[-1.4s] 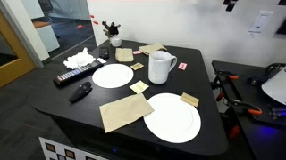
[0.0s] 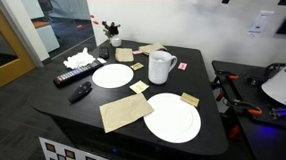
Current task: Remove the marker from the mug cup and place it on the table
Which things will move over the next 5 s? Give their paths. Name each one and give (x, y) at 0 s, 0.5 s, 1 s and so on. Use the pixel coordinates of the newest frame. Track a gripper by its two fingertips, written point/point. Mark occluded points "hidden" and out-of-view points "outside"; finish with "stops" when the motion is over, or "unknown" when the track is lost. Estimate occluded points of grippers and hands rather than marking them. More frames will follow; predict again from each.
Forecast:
gripper: outside/(224, 2) outside outside outside (187, 3)/outside (186, 15)/(168, 11) (186, 15)/(168, 10) (187, 20)/(168, 17) (191, 25)/(169, 24) (192, 26)/(168, 26) (192, 31)/(168, 31)

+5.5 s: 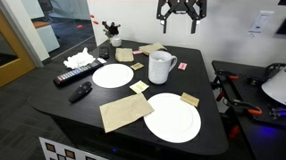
gripper: (191, 34)/(165, 33) (191, 34)/(165, 33) (189, 38)/(167, 38) (181, 42)/(162, 40) (173, 47)/(158, 45) (168, 49)/(159, 47) (169, 53)/(159, 52) (169, 55)/(160, 54) (169, 57)/(159, 56) (168, 59)/(159, 58) (167, 61)/(158, 61)

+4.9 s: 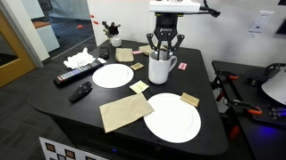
red and white marker: (159, 69) (159, 67) (159, 64) (160, 60) (166, 47) (172, 33) (177, 22) (168, 29) (162, 34) (160, 34) (157, 36)
gripper: (167, 61)/(158, 60) (165, 63)/(157, 63) (162, 64)/(157, 63) (163, 55)/(158, 54) (173, 35)/(168, 34) (184, 15)/(179, 13) (182, 15)/(177, 13) (170, 23)/(166, 22) (163, 30)/(159, 28) (162, 30)/(159, 29) (156, 28)/(153, 27)

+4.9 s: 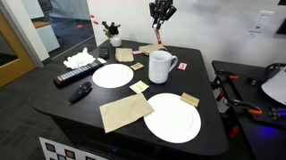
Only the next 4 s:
red and white marker: (157, 35) (155, 39) (152, 44) (151, 49) (150, 55) (149, 60) stops
gripper: (158, 29)/(154, 28) (151, 30)/(149, 29) (150, 41)/(148, 40) (150, 47)/(148, 47) (149, 50)/(146, 49) (151, 48)/(144, 45) (150, 33)/(142, 30) (157, 13)/(147, 10) (162, 8)/(150, 5)

